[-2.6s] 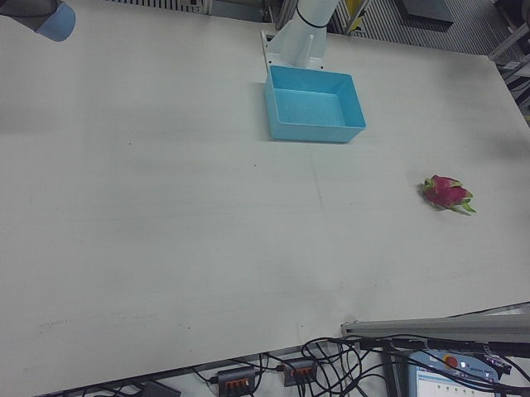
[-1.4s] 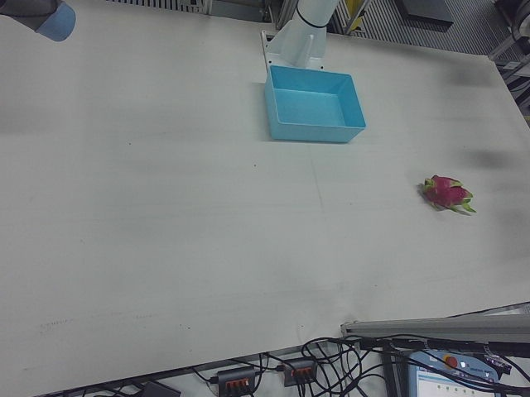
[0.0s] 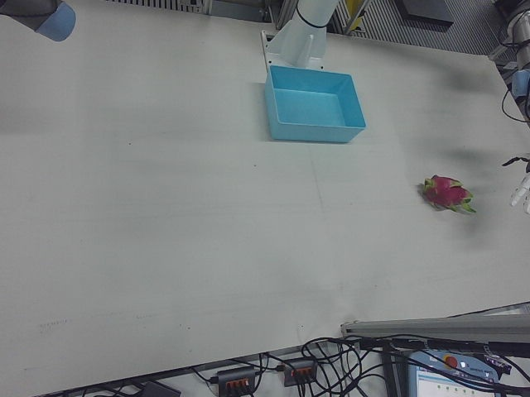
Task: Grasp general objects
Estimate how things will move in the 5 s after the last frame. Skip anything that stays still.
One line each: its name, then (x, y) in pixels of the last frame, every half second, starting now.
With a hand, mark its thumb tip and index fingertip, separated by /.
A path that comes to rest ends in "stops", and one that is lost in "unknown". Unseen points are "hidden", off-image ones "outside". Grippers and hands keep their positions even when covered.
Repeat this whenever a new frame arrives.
white five-fingered robot hand: (503, 165)/(512, 204) (489, 172)/(489, 206) (480, 175)/(475, 207) (485, 171)/(487, 207) (490, 166)/(498, 206) (492, 165)/(503, 206) (485, 171)/(490, 211) (477, 178)/(476, 215) (470, 177)/(468, 217) (465, 170)/(465, 216) (461, 171)/(461, 217)

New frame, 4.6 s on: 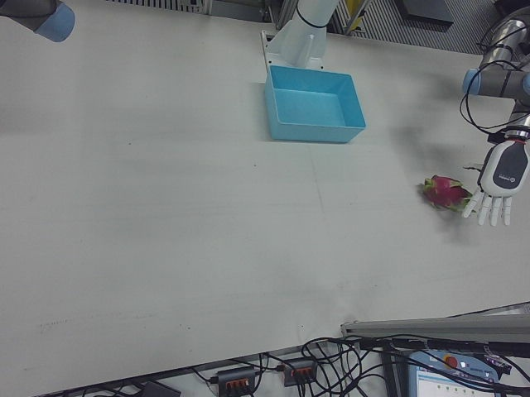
pink dragon fruit: (447, 193) (447, 192) (447, 192) (446, 191) (444, 190) (443, 187) (441, 184) (440, 183) (439, 181) (439, 179) (433, 170)
white five-fingered robot hand: (464, 168)/(465, 216) (460, 172)/(459, 217) (457, 176)/(454, 218) (452, 178)/(448, 219) (447, 176)/(440, 218) (447, 175)/(442, 210) (447, 173)/(444, 203) (446, 171)/(442, 199) (446, 169)/(441, 195) (447, 167)/(441, 191) (443, 159)/(436, 182)

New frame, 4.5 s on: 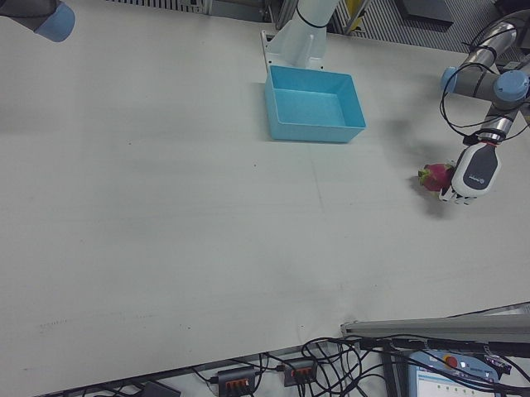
pink dragon fruit: (439, 179) (433, 170) (424, 153) (425, 128) (397, 97) (369, 88) (341, 101) (312, 114) stops
white five-fingered robot hand: (447, 167)/(441, 191) (443, 159)/(436, 182) (436, 147)/(423, 165) (436, 124)/(423, 139) (409, 94)/(393, 104) (388, 72)/(368, 76) (371, 57)/(349, 57) (355, 42)/(330, 38) (378, 50)/(343, 53) (389, 54)/(349, 61) outside

